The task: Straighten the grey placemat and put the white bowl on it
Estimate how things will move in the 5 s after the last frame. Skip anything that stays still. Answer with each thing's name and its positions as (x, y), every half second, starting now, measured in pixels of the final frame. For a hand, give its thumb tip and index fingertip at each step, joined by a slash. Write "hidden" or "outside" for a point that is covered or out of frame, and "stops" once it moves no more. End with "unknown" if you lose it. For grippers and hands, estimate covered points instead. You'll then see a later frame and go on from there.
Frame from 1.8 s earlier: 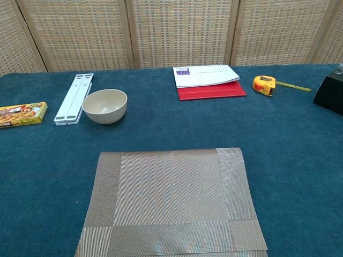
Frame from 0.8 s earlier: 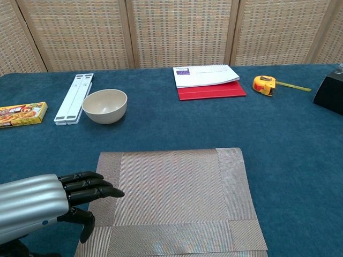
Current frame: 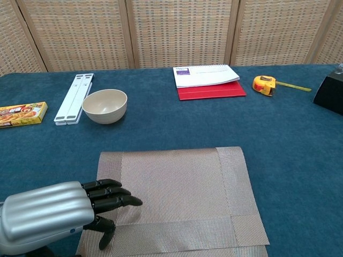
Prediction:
grey placemat: (173, 201) (174, 200) (174, 200) (171, 202) (171, 172) (173, 162) (171, 167) (170, 173) stops
left robot hand: (81, 256)/(101, 248) (93, 251)/(103, 247) (103, 225)/(107, 226) (126, 146)/(130, 145) (138, 81)/(141, 80) (129, 79)/(133, 70) (104, 72)/(113, 40) (79, 56)/(94, 0) outside outside outside
right robot hand: outside outside outside outside outside outside outside outside (332, 251)/(259, 202) (284, 256)/(209, 237) (267, 256)/(194, 229)

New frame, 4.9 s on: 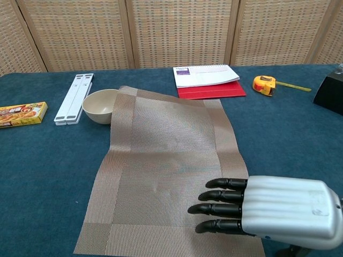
grey placemat: (170, 173) (169, 173) (164, 172) (166, 175) (208, 181) (245, 178) (249, 167) (247, 164) stops
left robot hand: outside outside outside outside outside outside outside (0, 99)/(8, 35) (57, 119)/(96, 55) (117, 141)/(170, 92) (137, 160)/(193, 129)
right robot hand: (271, 256)/(196, 230) (255, 252)/(185, 223) (236, 245)/(173, 218) (219, 228)/(214, 233) (282, 195)/(278, 198) (318, 146)/(309, 143) (319, 115)/(295, 103) (342, 104)/(279, 65) outside outside outside

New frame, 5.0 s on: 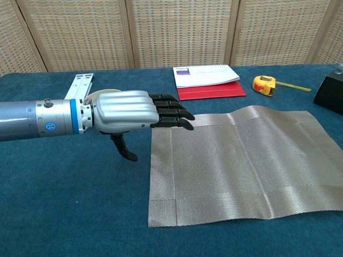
grey placemat: (247, 164) (248, 164) (251, 163) (259, 162) (261, 162) (262, 162) (260, 162) (241, 164) (213, 172) (187, 177) (162, 180)
left robot hand: (137, 160)/(193, 129) (148, 167)/(203, 140) (157, 166)/(207, 144) (166, 155)/(202, 144) (171, 155)/(198, 149) (174, 156)/(186, 156) (174, 155)/(176, 156) (150, 153)/(154, 154) (116, 164)/(120, 165) (87, 170)/(92, 171) (61, 171)/(65, 172)

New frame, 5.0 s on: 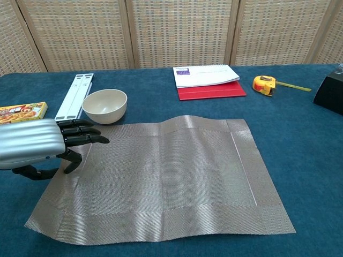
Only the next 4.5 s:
white bowl: (105, 106) (105, 106) (105, 106) (105, 106) (105, 106) (107, 102) (134, 105) (154, 142) (147, 159) (144, 158)
left robot hand: (61, 171)/(65, 172) (56, 172)/(61, 173) (43, 167)/(96, 122) (53, 118)/(85, 78) (81, 118)/(97, 100) (93, 116)/(97, 108) (118, 122)/(120, 115) (130, 157)/(132, 153) (117, 172)/(135, 159) (107, 173)/(150, 144)

